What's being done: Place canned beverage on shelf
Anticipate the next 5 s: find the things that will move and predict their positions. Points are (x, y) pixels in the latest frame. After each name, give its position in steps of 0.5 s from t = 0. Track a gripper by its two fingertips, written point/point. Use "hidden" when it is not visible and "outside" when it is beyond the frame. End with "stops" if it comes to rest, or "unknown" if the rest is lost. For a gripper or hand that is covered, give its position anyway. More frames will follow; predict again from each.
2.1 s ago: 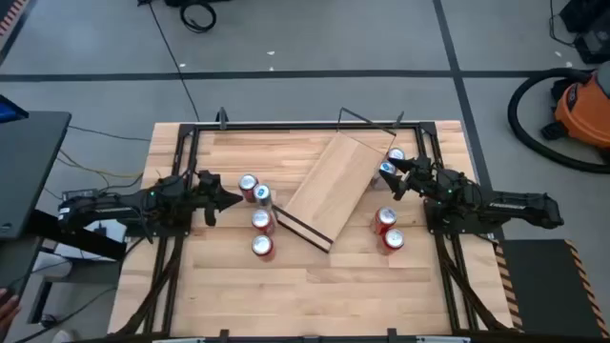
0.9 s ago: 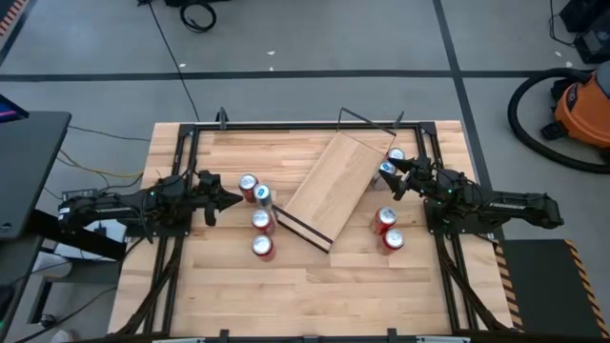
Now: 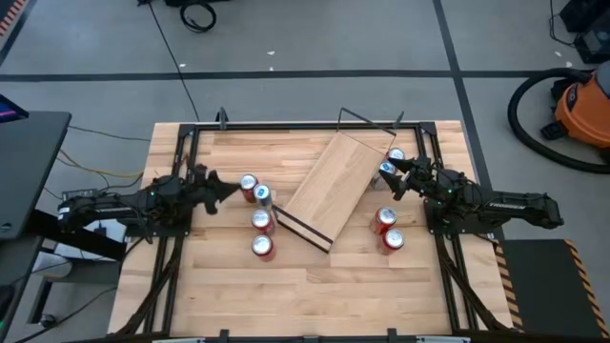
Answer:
robot's left gripper: (242, 186)/(242, 186) (235, 167)/(236, 167) (230, 159)/(230, 159) (215, 144)/(215, 144) (221, 142)/(221, 142) stops
robot's right gripper: (379, 169)/(388, 158) (379, 169)/(388, 158) (394, 150)/(398, 142) (385, 152)/(391, 143) (376, 162)/(394, 153) (378, 177)/(385, 158) (381, 177)/(383, 157) (384, 181)/(383, 161) (387, 182)/(384, 167) (389, 188)/(379, 174) (388, 191)/(379, 174)

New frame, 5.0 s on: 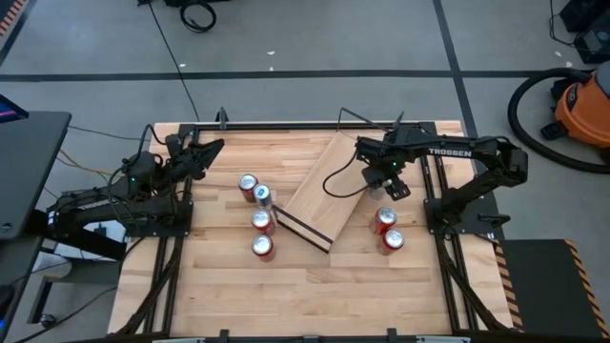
slim silver and blue can: (380, 184) (380, 183) (380, 183) (380, 183) (380, 183) (379, 185) (379, 184) (379, 183) (379, 183) (377, 179) (370, 169)
robot's right gripper: (388, 191)/(379, 174) (376, 182)/(386, 162) (376, 189)/(395, 177) (370, 187)/(390, 178) (378, 192)/(386, 181) (386, 194)/(383, 179) (389, 200)/(391, 179) (370, 194)/(385, 179) (373, 196)/(386, 185) (377, 190)/(384, 179) (375, 179)/(374, 163)

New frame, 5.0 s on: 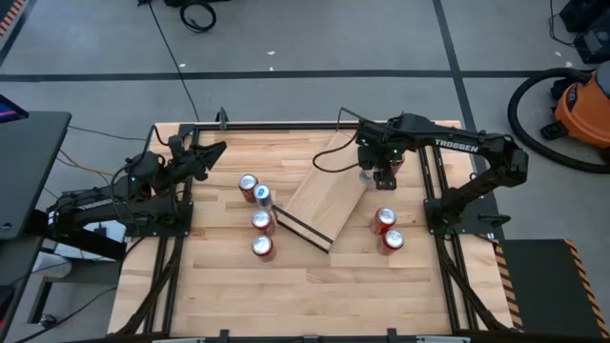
slim silver and blue can: (370, 169) (361, 153) (352, 138) (343, 132) stops
robot's left gripper: (227, 143)/(228, 146) (227, 143)/(228, 146) (227, 143)/(228, 146) (227, 143)/(228, 145) (227, 143)/(228, 145) (236, 157)/(237, 161) (254, 179)/(256, 191) (263, 190)/(263, 203) (261, 188)/(261, 202) (261, 184)/(261, 198) (267, 182)/(266, 202)
robot's right gripper: (375, 179)/(374, 163) (359, 170)/(362, 156) (350, 149)/(356, 136) (340, 144)/(346, 132) (342, 144)/(349, 132) (344, 139)/(351, 123) (344, 126)/(351, 110) (347, 126)/(354, 108) (346, 131)/(350, 114) (347, 131)/(351, 114) (343, 135)/(348, 117)

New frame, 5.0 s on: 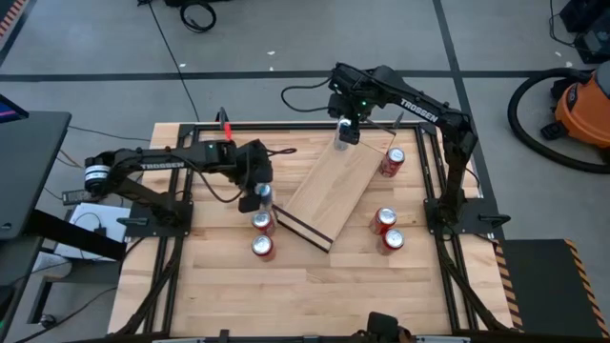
slim silver and blue can: (265, 198) (255, 211) (254, 214) (255, 214) (256, 214) (256, 214) (256, 213) (258, 196) (260, 176) (262, 156) (274, 135)
robot's left gripper: (267, 182)/(266, 202) (265, 186)/(263, 207) (251, 200)/(253, 215) (237, 214)/(243, 226) (240, 215)/(248, 224) (243, 214)/(254, 227) (245, 219)/(254, 230) (243, 222)/(250, 232) (242, 202)/(249, 214) (249, 156)/(258, 169) (262, 130)/(271, 143)
robot's right gripper: (343, 135)/(348, 117) (343, 135)/(348, 117) (343, 135)/(347, 118) (338, 135)/(342, 117) (337, 135)/(341, 117) (336, 136)/(341, 118) (336, 136)/(341, 118) (334, 134)/(338, 117) (325, 138)/(330, 123) (299, 130)/(304, 121) (284, 122)/(292, 112)

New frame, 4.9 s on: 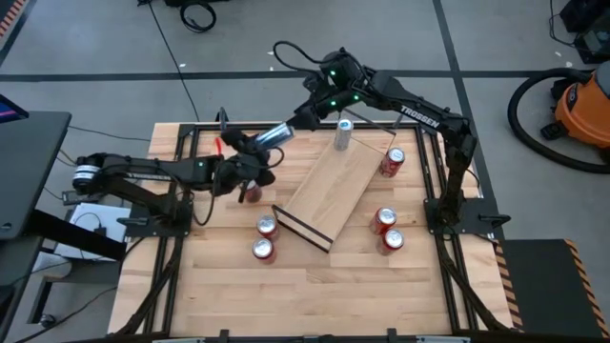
slim silver and blue can: (274, 137) (275, 126) (281, 125) (283, 128) (289, 133) (314, 143) (337, 149) (340, 154) (344, 159) (345, 162) (344, 165)
robot's left gripper: (260, 133)/(269, 146) (263, 122)/(274, 135) (269, 119)/(280, 132) (271, 120)/(281, 133) (279, 125)/(293, 143) (287, 151)/(296, 169) (289, 161)/(294, 176) (288, 156)/(294, 170) (286, 158)/(292, 172) (285, 158)/(291, 172) (278, 157)/(285, 170)
robot's right gripper: (286, 123)/(294, 113) (282, 123)/(290, 112) (277, 125)/(284, 115) (279, 125)/(285, 118) (285, 131)/(289, 123) (311, 147)/(311, 135) (342, 155)/(336, 142) (348, 172)/(337, 162) (345, 174)/(336, 162) (342, 175)/(332, 159) (342, 162)/(346, 145)

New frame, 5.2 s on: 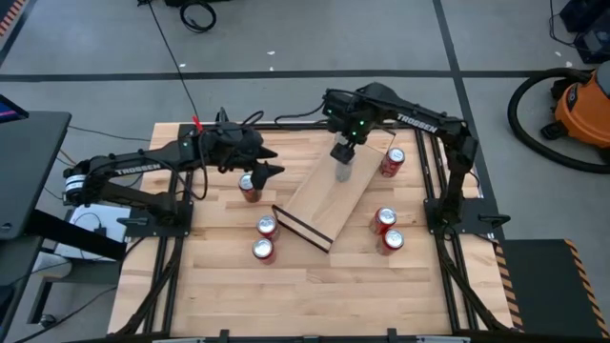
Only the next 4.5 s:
slim silver and blue can: (344, 166) (345, 166) (354, 162) (360, 156) (358, 156) hidden hidden (376, 159) stops
robot's right gripper: (343, 157)/(354, 143) (339, 160)/(351, 146) (339, 168)/(351, 154) (349, 167)/(356, 152) (355, 171)/(349, 155) (354, 171)/(346, 156) (350, 177)/(341, 163) (355, 178)/(349, 162) (369, 177)/(372, 161) (362, 158)/(376, 147)

